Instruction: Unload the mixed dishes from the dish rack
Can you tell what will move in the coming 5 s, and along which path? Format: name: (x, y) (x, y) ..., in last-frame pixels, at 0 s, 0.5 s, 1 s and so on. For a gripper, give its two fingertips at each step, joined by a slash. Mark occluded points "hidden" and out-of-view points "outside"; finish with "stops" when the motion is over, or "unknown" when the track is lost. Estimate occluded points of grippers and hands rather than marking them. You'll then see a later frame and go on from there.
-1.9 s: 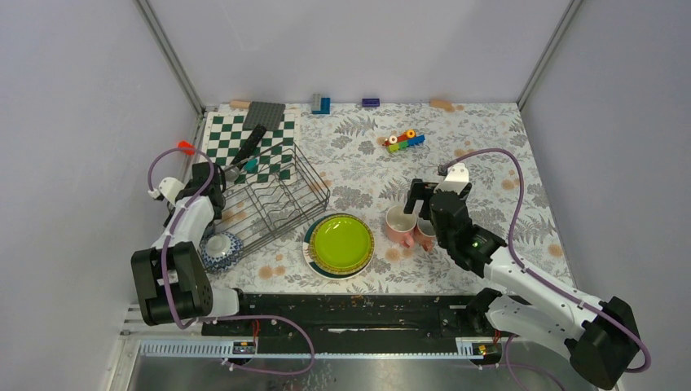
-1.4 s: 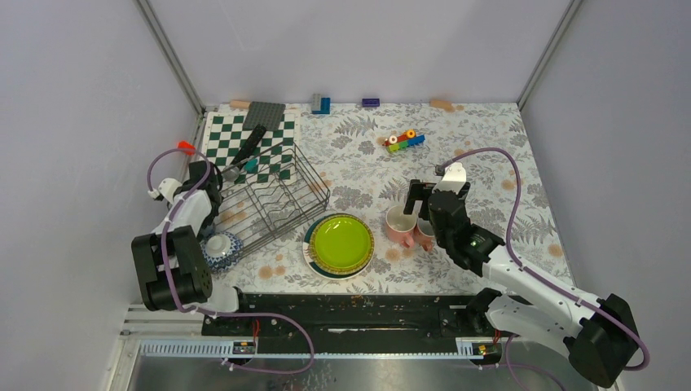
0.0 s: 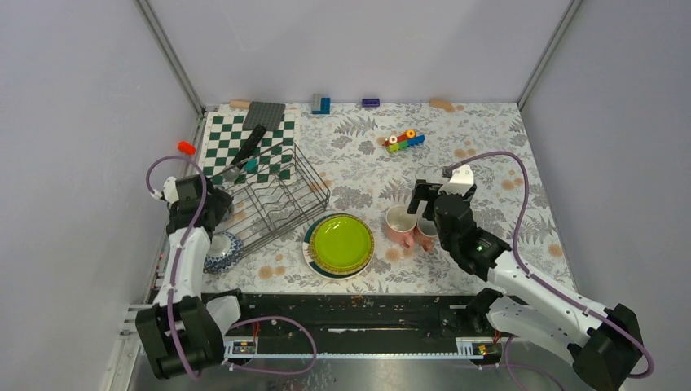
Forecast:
grey-blue printed mug: (221, 211) (246, 170) (313, 178) (332, 183) (344, 191) (344, 185) (343, 181) (342, 183) (368, 185) (422, 184) (458, 213)
robot's left gripper: (214, 219)/(226, 200) (244, 182)/(254, 168) (318, 180)/(326, 186) (340, 177)/(348, 190) (345, 182)/(356, 200) (348, 163)/(359, 189) (347, 166)/(358, 193) (344, 162)/(360, 197) (344, 165)/(360, 201) (318, 160)/(345, 184) (301, 163)/(332, 174)
robot's right gripper: (414, 190)/(447, 192) (416, 191)/(447, 193) (376, 212)/(398, 199) (371, 227)/(384, 204) (369, 200)/(384, 192) (351, 202)/(359, 205) (347, 203)/(348, 205) (347, 204)/(347, 205) (363, 205)/(363, 205) (418, 205)/(421, 205) (456, 233)/(460, 235)

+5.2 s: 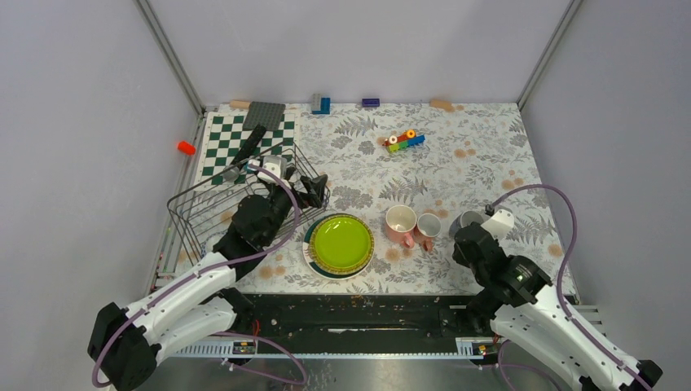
grey-blue printed mug: (466, 226) (460, 226) (453, 226) (450, 225) (449, 226) (449, 226) (449, 226) (449, 226) hidden hidden hidden
blue and red patterned bowl: (220, 249) (220, 249) (220, 249) (220, 249) (220, 249) (220, 249) (220, 249) hidden (220, 249) hidden (226, 232)
robot's left gripper: (294, 167)/(325, 174) (288, 170)/(320, 176) (287, 172)/(319, 177) (285, 173)/(317, 178) (281, 174)/(314, 177) (275, 172)/(307, 166) (232, 199)/(259, 179) (217, 238)/(240, 212) (214, 252)/(233, 224) (234, 241)/(252, 214) (235, 227)/(254, 203)
robot's right gripper: (457, 243)/(461, 245) (447, 243)/(451, 244) (444, 245)/(448, 247) (436, 240)/(451, 246) (439, 237)/(462, 247) (436, 214)/(464, 224) (431, 193)/(461, 201) (432, 189)/(463, 197) (427, 194)/(459, 200) (427, 193)/(460, 199) (409, 192)/(440, 193)

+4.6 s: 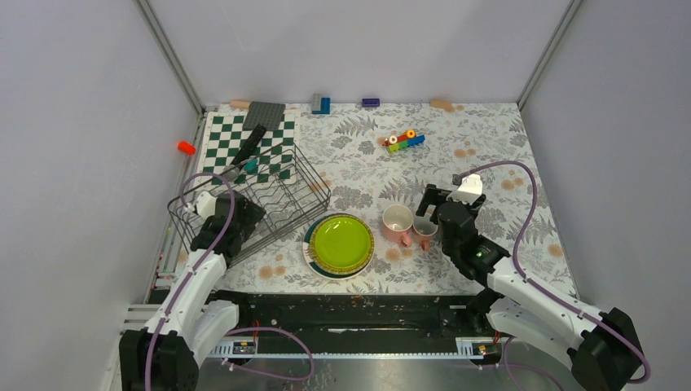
blue and red patterned bowl: hidden (226, 232) (227, 229) (228, 229) (243, 221) (255, 214) (255, 214) (262, 218) (268, 223) (271, 223) (276, 225)
wire dish rack: (252, 205) (252, 206) (254, 207) (254, 207) (263, 203) (274, 199) (274, 199) (278, 198) (283, 199) stops
robot's left gripper: (239, 236)/(257, 211) (225, 224)/(244, 198) (197, 233)/(212, 203) (206, 238)/(219, 209) (220, 226)/(233, 200) (232, 213)/(245, 190) (228, 216)/(243, 192) (231, 220)/(251, 197) (246, 221)/(266, 199) (250, 227)/(271, 206) (259, 225)/(279, 205)
robot's right gripper: (426, 193)/(458, 199) (384, 186)/(412, 183) (315, 164)/(335, 158) (312, 178)/(324, 173) (322, 175)/(323, 174) (336, 172)/(338, 172) (336, 173)/(337, 172) (341, 172)/(342, 172) stops

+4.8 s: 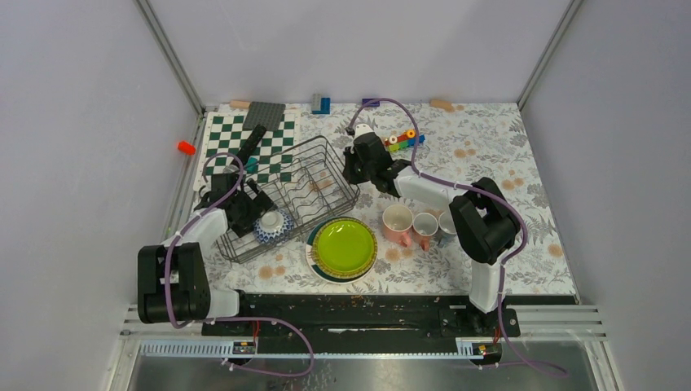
blue and red patterned bowl: (273, 225) (281, 225) (286, 223) (281, 214) (280, 206) (279, 198) (279, 192) (287, 184) (301, 173) (316, 162) (348, 194)
wire dish rack: (285, 199) (290, 199) (292, 199) (286, 193) (286, 193) (286, 192) (287, 191) (289, 189) stops
robot's left gripper: (256, 227)/(276, 207) (268, 224)/(286, 205) (274, 224)/(288, 204) (285, 222)/(295, 203) (286, 208)/(292, 191) (285, 196)/(288, 184) (288, 186)/(288, 185) (295, 181)/(295, 179) (294, 167)/(296, 166) (319, 174)/(322, 177) (343, 212)/(343, 216)
robot's right gripper: (345, 173)/(346, 173) (347, 173)/(349, 173) (351, 171)/(353, 171) (350, 172)/(352, 172) (352, 172)/(353, 172) (353, 173)/(354, 173) (353, 174)/(355, 174) (359, 174)/(360, 174) (356, 175)/(362, 174) (358, 154)/(389, 152) (388, 187)/(416, 186)

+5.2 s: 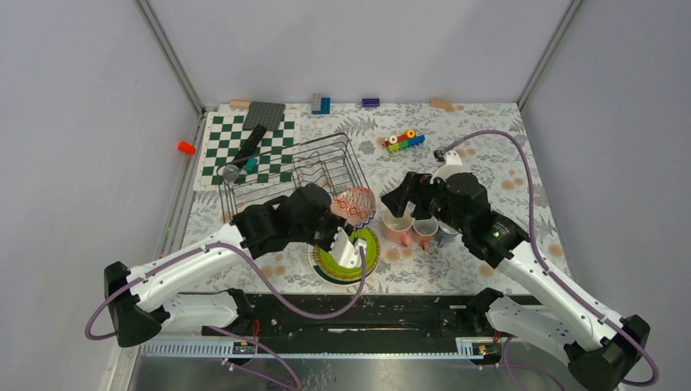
blue and red patterned bowl: (353, 207) (356, 216) (360, 217) (364, 217) (370, 215) (378, 227) (388, 244) (397, 269) (403, 276) stops
robot's left gripper: (343, 221)/(342, 225) (341, 226)/(339, 230) (345, 228)/(342, 231) (355, 224)/(346, 235) (362, 200)/(352, 232) (317, 173)/(349, 201) (285, 170)/(315, 168) (290, 177)/(317, 174) stops
robot's right gripper: (382, 197)/(408, 196) (375, 210)/(399, 209) (369, 216)/(386, 216) (379, 221)/(380, 221) (381, 219)/(382, 219) (390, 219)/(390, 219) (399, 240)/(399, 240) (411, 266)/(411, 266) (419, 274)/(420, 274) (417, 271)/(421, 270) (406, 268)/(430, 266)

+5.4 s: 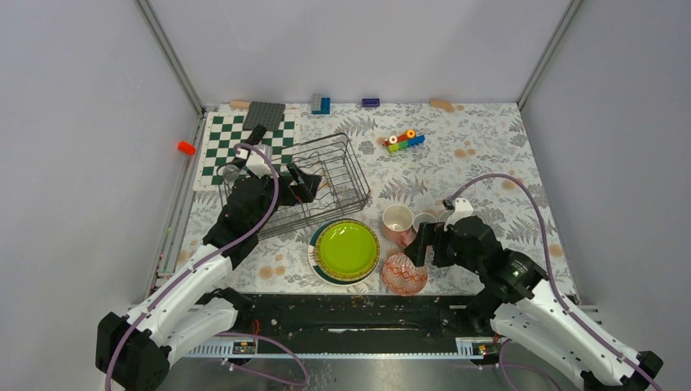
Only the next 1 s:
robot's right gripper: (405, 250)/(432, 246) (420, 213)/(452, 217) (449, 193)/(483, 204)

